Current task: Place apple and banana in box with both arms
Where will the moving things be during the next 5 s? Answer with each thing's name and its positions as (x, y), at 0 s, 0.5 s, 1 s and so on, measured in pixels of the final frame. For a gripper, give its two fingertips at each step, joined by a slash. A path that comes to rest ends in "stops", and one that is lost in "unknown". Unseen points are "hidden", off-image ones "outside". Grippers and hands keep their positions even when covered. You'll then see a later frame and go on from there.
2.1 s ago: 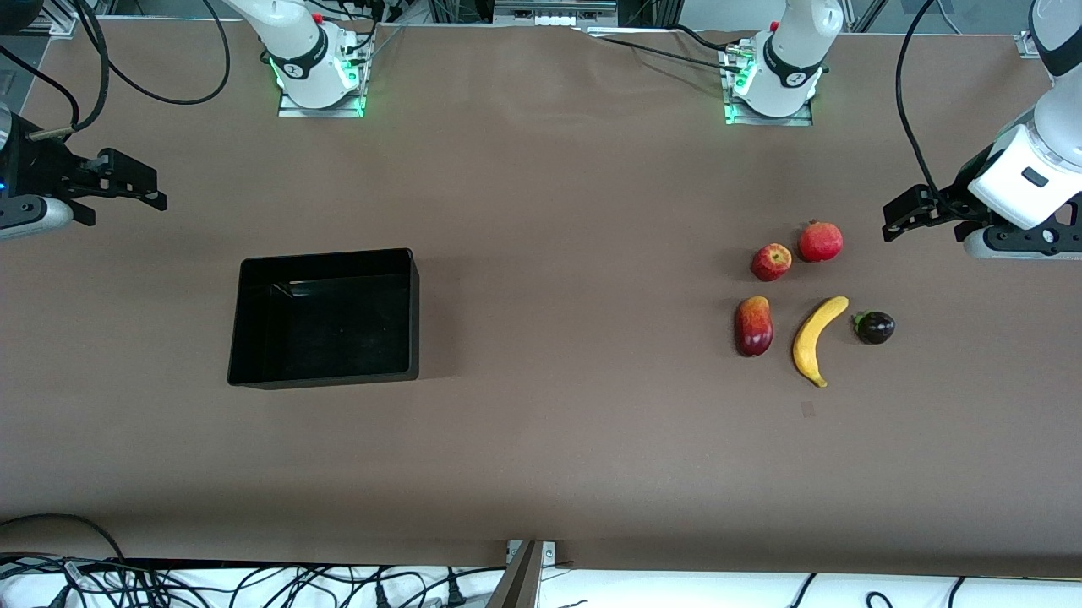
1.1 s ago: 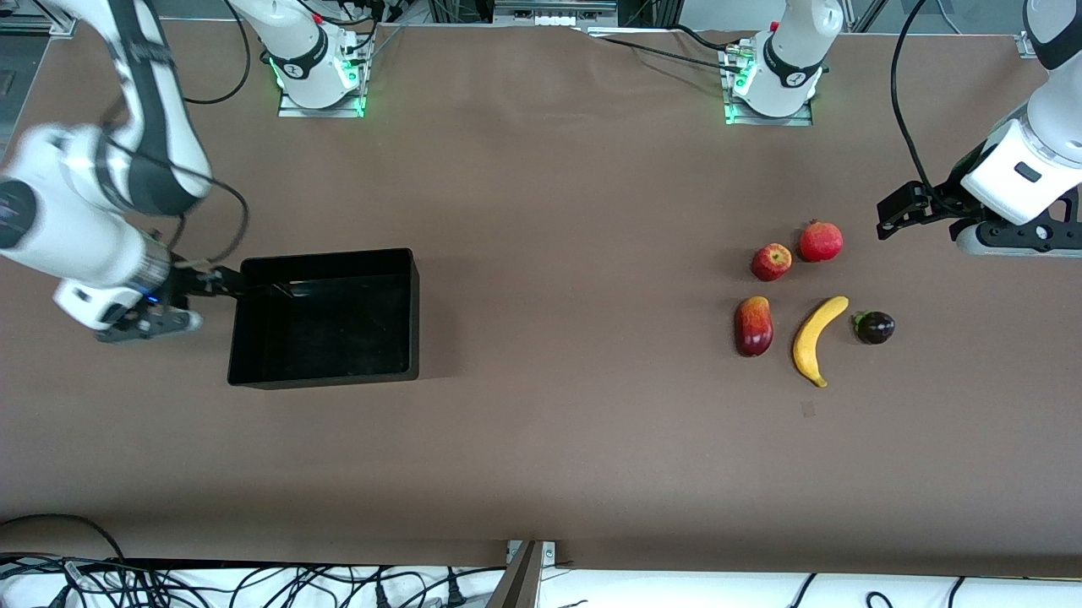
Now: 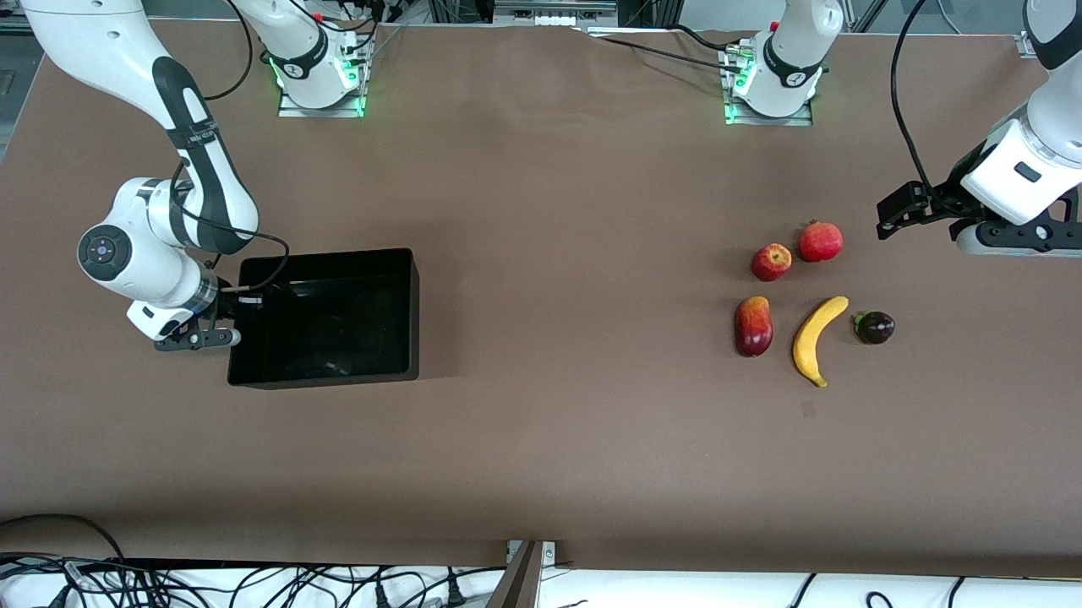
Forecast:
black box: (325, 317) (377, 315) (488, 309) (616, 300) (648, 297) stops
robot's left gripper: (882, 233)/(948, 235) (879, 235)/(944, 237) (874, 240)/(940, 242) (875, 231)/(940, 233) (827, 226)/(883, 230) (789, 246)/(833, 265) (764, 245)/(804, 266) (753, 246)/(790, 267) (755, 251)/(782, 267) (780, 247)/(811, 265) (702, 250)/(736, 259)
robot's right gripper: (244, 318)/(256, 317) (276, 326)/(278, 325) (421, 309)/(423, 308) (542, 289)/(544, 289) (563, 289)/(564, 289) (564, 288)/(566, 288) (540, 295)/(571, 295) (414, 294)/(471, 296) (276, 211)/(341, 208) (181, 190)/(244, 184) (147, 200)/(213, 194)

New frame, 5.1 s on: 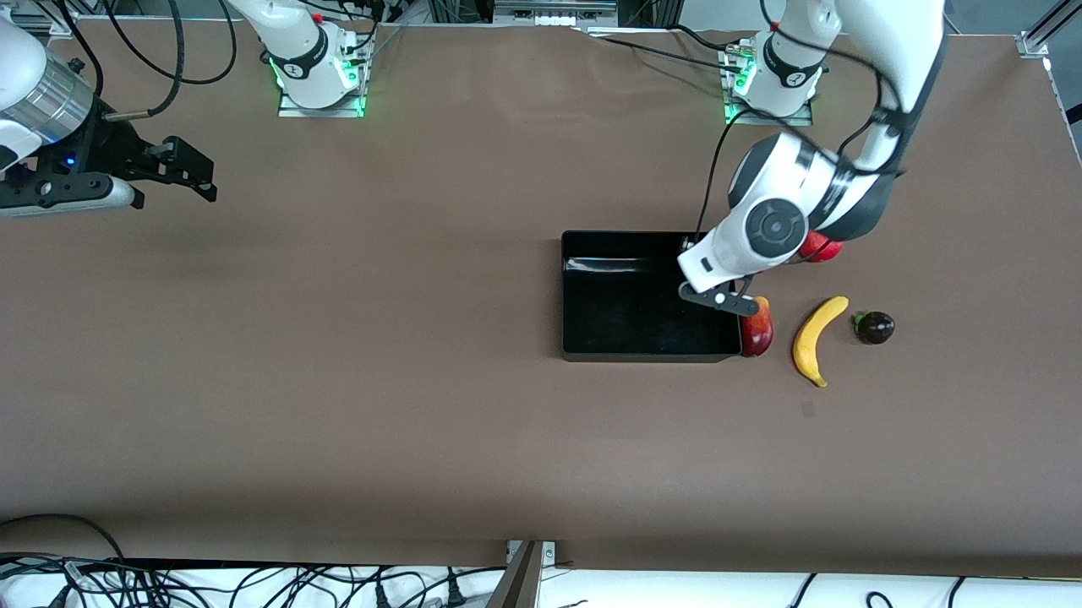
yellow banana: (817, 339) (817, 339) (817, 339) (817, 339) (817, 339) (814, 335) (826, 324) (750, 311) (657, 301) (626, 300) (617, 301)
robot's left gripper: (692, 257)/(725, 266) (667, 269)/(697, 277) (677, 264)/(723, 273) (783, 286)/(833, 303) (790, 309)/(830, 332) (799, 314)/(818, 324) (814, 310)/(829, 318) (737, 278)/(754, 286) (619, 277)/(634, 283) (608, 283)/(628, 290) (670, 278)/(723, 285)
robot's right gripper: (145, 203)/(211, 196) (131, 207)/(197, 202) (127, 219)/(194, 215) stops

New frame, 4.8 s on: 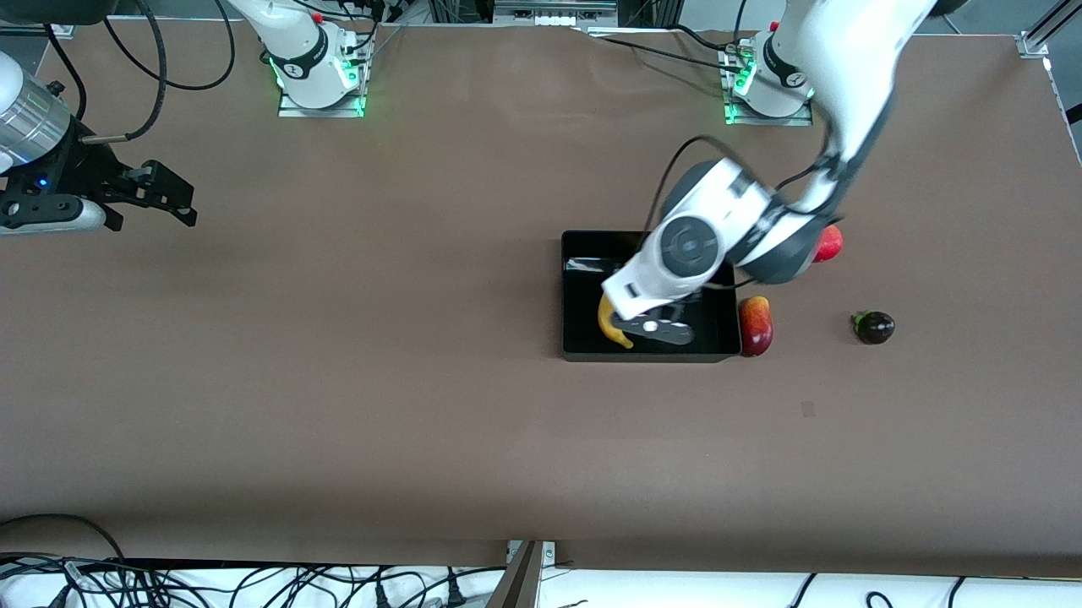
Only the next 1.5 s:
robot's left gripper: (626, 285)/(668, 294) (743, 250)/(805, 258) (861, 235)/(925, 246) (873, 210)/(937, 214)

